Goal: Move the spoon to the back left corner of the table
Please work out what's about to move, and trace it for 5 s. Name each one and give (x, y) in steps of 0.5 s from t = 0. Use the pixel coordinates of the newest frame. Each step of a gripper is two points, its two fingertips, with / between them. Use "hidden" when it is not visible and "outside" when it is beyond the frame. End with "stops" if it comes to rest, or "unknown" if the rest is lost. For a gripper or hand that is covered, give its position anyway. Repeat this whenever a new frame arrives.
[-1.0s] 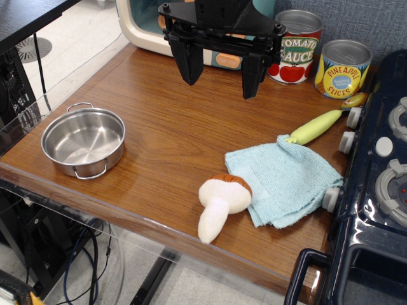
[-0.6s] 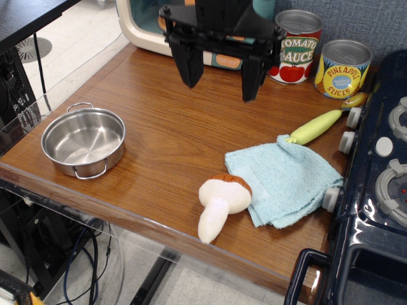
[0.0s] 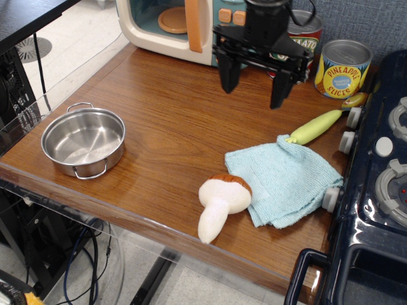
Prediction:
spoon with green handle: (324, 121) (324, 121) (324, 121) (321, 121) (305, 123) (259, 88) (187, 50) (152, 46) (149, 58) (162, 69) (165, 79)
black robot gripper: (228, 93)/(275, 108) (263, 116)/(304, 130) (280, 132)/(319, 145) (290, 134)/(313, 143) (278, 136)/(300, 146) (239, 102)/(265, 109) (173, 72)/(202, 70) (149, 70)/(173, 60) (163, 79)/(181, 66) (175, 87)/(190, 76) (175, 96)/(192, 85)

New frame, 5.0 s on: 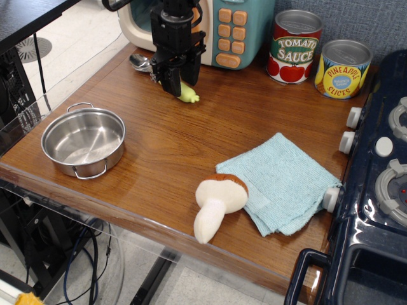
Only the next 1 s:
black robot gripper: (175, 96)/(192, 85) (172, 100)/(198, 85) (163, 73)/(196, 57)

